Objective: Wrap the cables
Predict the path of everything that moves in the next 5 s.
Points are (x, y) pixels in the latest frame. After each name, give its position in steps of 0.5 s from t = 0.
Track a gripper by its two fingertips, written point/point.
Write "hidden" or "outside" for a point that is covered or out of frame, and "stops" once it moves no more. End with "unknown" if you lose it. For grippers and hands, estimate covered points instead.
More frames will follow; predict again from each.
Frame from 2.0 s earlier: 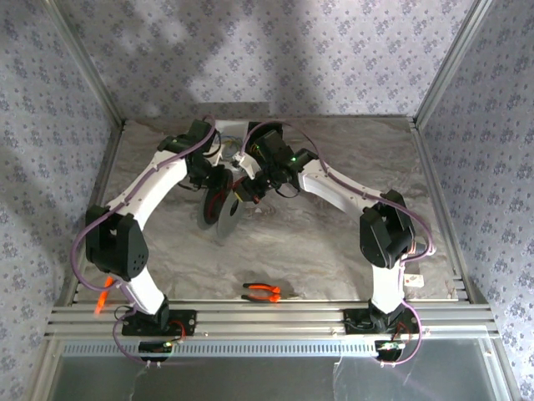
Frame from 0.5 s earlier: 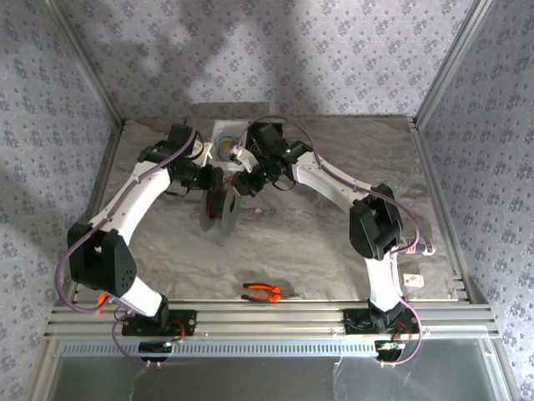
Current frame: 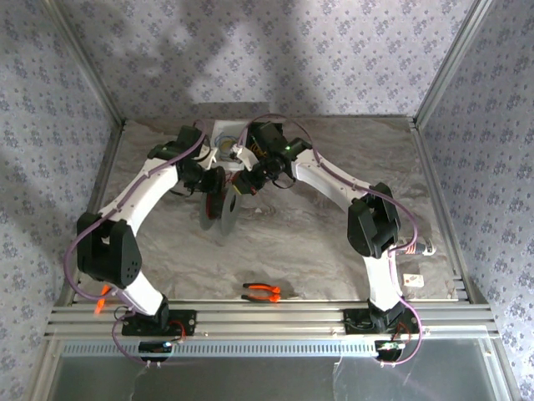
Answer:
dark grey spool: (220, 206) (220, 205) (225, 187) (219, 164) (213, 152) (226, 162) (238, 172) (237, 170) (230, 154) (224, 139) (224, 137)
red cable: (215, 198) (217, 198) hidden hidden (223, 164) (236, 164) (232, 162) (234, 175) (229, 174) (227, 162) (228, 158)
robot's left gripper: (214, 188)/(219, 188) (213, 187)/(214, 187) (210, 176)/(212, 176) (200, 156)/(202, 156) (191, 132)/(192, 132) (206, 162)/(207, 162) (219, 175)/(220, 176) (216, 171)/(217, 171) (216, 160)/(217, 160) (204, 145)/(205, 144) (206, 144)/(207, 144)
robot's right gripper: (235, 190)/(236, 190) (233, 184)/(234, 183) (219, 198)/(220, 197) (217, 246)/(217, 245) (251, 214)/(252, 214) (275, 179)/(276, 178) (282, 173)/(282, 173) (290, 183)/(300, 180) (294, 191)/(307, 192) (255, 209)/(271, 200) (245, 202)/(256, 197)

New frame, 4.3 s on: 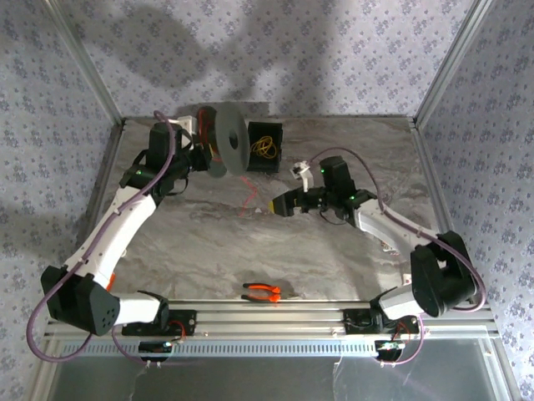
dark grey spool: (224, 140) (224, 138) (224, 136) (230, 145) (256, 193) (255, 194) (251, 181) (245, 167) (240, 152) (242, 149) (241, 147)
red cable: (227, 164) (228, 160) (229, 155) (233, 157) (251, 177) (256, 181) (248, 173) (240, 164) (232, 153) (229, 152) (228, 152)
robot's left gripper: (207, 150)/(208, 149) (206, 144)/(207, 144) (206, 144)/(208, 144) (217, 143)/(218, 143) (232, 191)/(233, 192) (240, 191)/(241, 192) (241, 175)/(242, 176) (232, 174)/(233, 174) (226, 164)/(227, 164) (233, 170)/(233, 169) (228, 165)/(229, 165)
robot's right gripper: (270, 204)/(285, 198) (246, 208)/(262, 200) (251, 197)/(251, 197) (282, 200)/(282, 200) (301, 177)/(302, 177) (294, 155)/(294, 155) (265, 157)/(265, 156) (240, 176)/(240, 176) (237, 180)/(237, 180) (245, 177)/(246, 177) (247, 175)/(248, 175)

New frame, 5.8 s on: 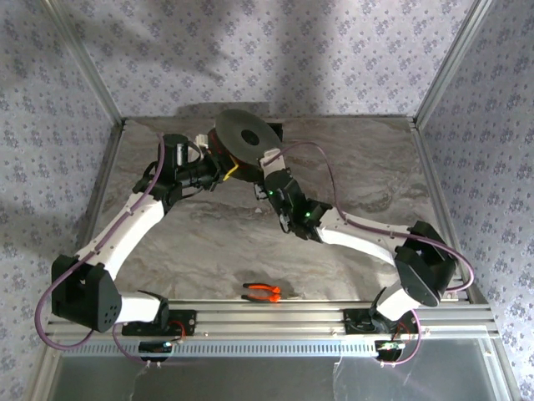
dark grey spool: (244, 145) (230, 123) (215, 100) (238, 134) (263, 162) (276, 172) (273, 174) (276, 171) (282, 168) (289, 174) (284, 200)
red cable: (234, 155) (214, 133) (194, 111) (218, 132) (243, 145) (256, 149) hidden hidden hidden hidden hidden
robot's left gripper: (234, 163)/(235, 162) (236, 164)/(236, 163) (212, 128)/(212, 127) (223, 153)/(224, 153) (246, 178)/(247, 178) (256, 184)/(257, 185) (252, 180)/(254, 182) (238, 172)/(250, 179) (217, 166)/(237, 175) (199, 161)/(224, 168) (176, 164)/(207, 167)
robot's right gripper: (266, 169)/(267, 169) (272, 168)/(272, 167) (284, 192)/(294, 187) (301, 186)/(326, 175) (301, 181)/(317, 170) (298, 173)/(305, 164) (296, 174)/(297, 172) (295, 177)/(295, 177) (300, 171)/(301, 171) (304, 173)/(304, 172) (301, 197)/(302, 198)

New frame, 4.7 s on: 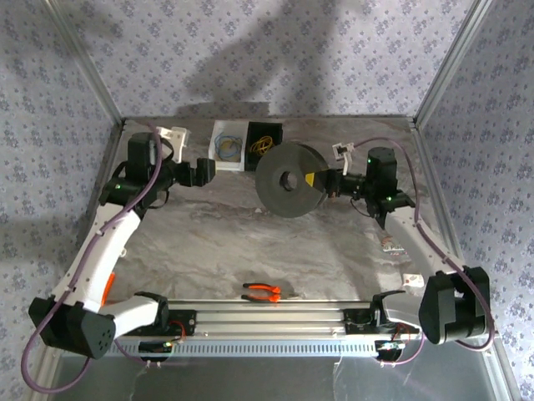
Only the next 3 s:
dark grey spool: (292, 180) (279, 214) (269, 213) (268, 218) stops
robot's left gripper: (182, 159)/(212, 163) (177, 167)/(208, 169) (180, 169)/(210, 170) (183, 170)/(212, 171) (178, 173)/(208, 173) (154, 196)/(185, 194) (140, 199)/(169, 192)
robot's right gripper: (307, 177)/(307, 177) (293, 206)/(294, 206) (285, 206)/(286, 207) (286, 213)/(293, 216) (302, 206)/(326, 208) (348, 188)/(380, 187) (356, 197)/(385, 198)

